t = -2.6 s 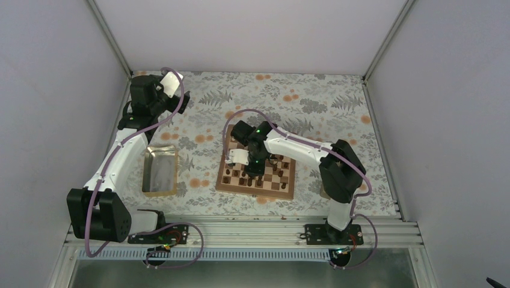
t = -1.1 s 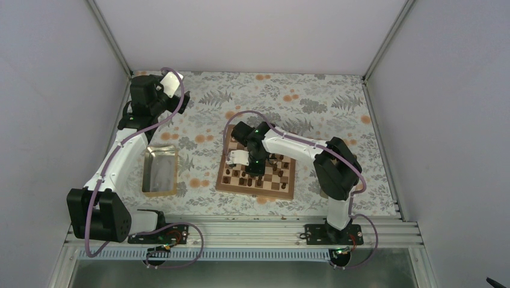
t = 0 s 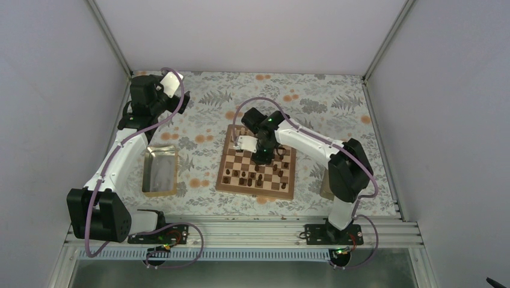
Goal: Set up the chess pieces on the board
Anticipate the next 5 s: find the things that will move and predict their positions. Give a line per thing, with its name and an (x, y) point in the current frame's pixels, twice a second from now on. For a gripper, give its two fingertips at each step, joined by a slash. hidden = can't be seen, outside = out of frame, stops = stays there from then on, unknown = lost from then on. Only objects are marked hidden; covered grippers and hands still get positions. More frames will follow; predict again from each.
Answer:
dark bishop: (257, 168) (257, 168) (257, 168) hidden hidden (267, 184) stops
robot's right gripper: (258, 164)/(259, 157) (257, 168)/(258, 162) (257, 165)/(258, 164) (268, 169)/(269, 167) (271, 178)/(271, 176) (268, 183)/(268, 181) (267, 185)/(268, 179) (268, 180)/(270, 172) (279, 166)/(283, 157) (276, 167)/(279, 159) (275, 168)/(277, 162)

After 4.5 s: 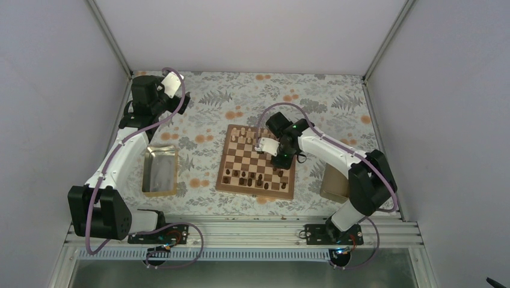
dark knight: (275, 167) (275, 167) hidden hidden hidden hidden (234, 180) stops
robot's right gripper: (276, 167)/(279, 159) (275, 168)/(277, 162) (274, 163)/(274, 162) (254, 154)/(254, 153) (241, 176)/(241, 175) (237, 182)/(237, 180) (235, 181)/(235, 179) (234, 180)/(234, 177) (235, 179)/(235, 175) (235, 178)/(235, 171) (271, 150)/(275, 141)

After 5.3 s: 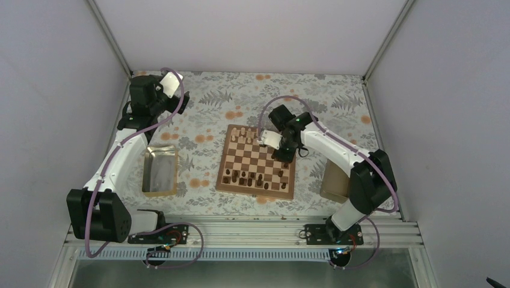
dark knight: (280, 173) (280, 173) (280, 173) (280, 173) (279, 173) (278, 172) (277, 174) (276, 183) stops
robot's right gripper: (279, 160)/(282, 152) (281, 170)/(284, 161) (279, 167)/(282, 158) (280, 172)/(282, 164) (280, 176)/(282, 168) (280, 173)/(281, 170) (275, 173)/(275, 170) (277, 183)/(277, 180) (276, 183)/(276, 180) (276, 185)/(277, 180) (276, 184)/(277, 176)

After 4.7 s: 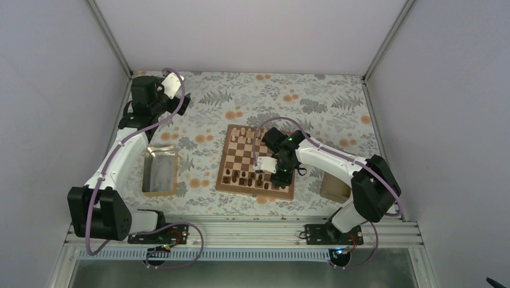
dark pawn: hidden hidden hidden (273, 157) (273, 157) (273, 157) (270, 159) (269, 166) (268, 175) stops
robot's right gripper: (276, 186)/(277, 179) (272, 168)/(275, 159) (270, 157)/(273, 149) (273, 157)/(275, 149) (273, 157)/(275, 151) (273, 156)/(274, 153) (274, 156)/(274, 155) (268, 169)/(268, 168) (268, 176)/(269, 174) (268, 178)/(269, 174) (269, 177)/(271, 170)

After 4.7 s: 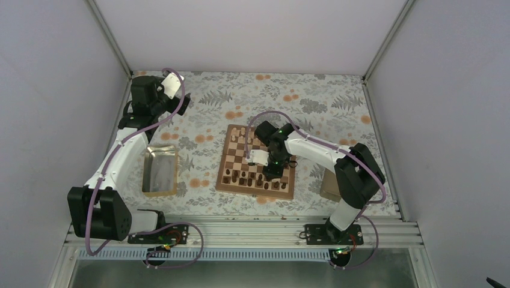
robot's right gripper: (268, 179)/(269, 173) (269, 175)/(271, 168) (269, 180)/(270, 173) (268, 178)/(268, 176) (269, 175)/(269, 173) (269, 174)/(269, 172) (268, 175)/(269, 173) (268, 176)/(270, 171) (283, 158)/(286, 151) stops

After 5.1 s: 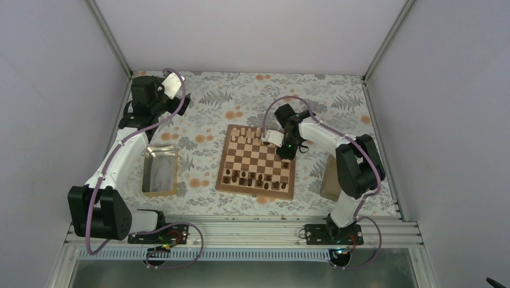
dark pawn: (281, 158) hidden hidden (276, 177) stops
robot's right gripper: (282, 157)/(283, 155) (281, 155)/(282, 154) (278, 169)/(278, 168) (276, 176)/(276, 174) (276, 176)/(276, 175) (276, 178)/(277, 175) (278, 176)/(281, 166) (288, 163)/(293, 154) (285, 166)/(288, 159) (289, 162)/(289, 160) (287, 174)/(288, 173)

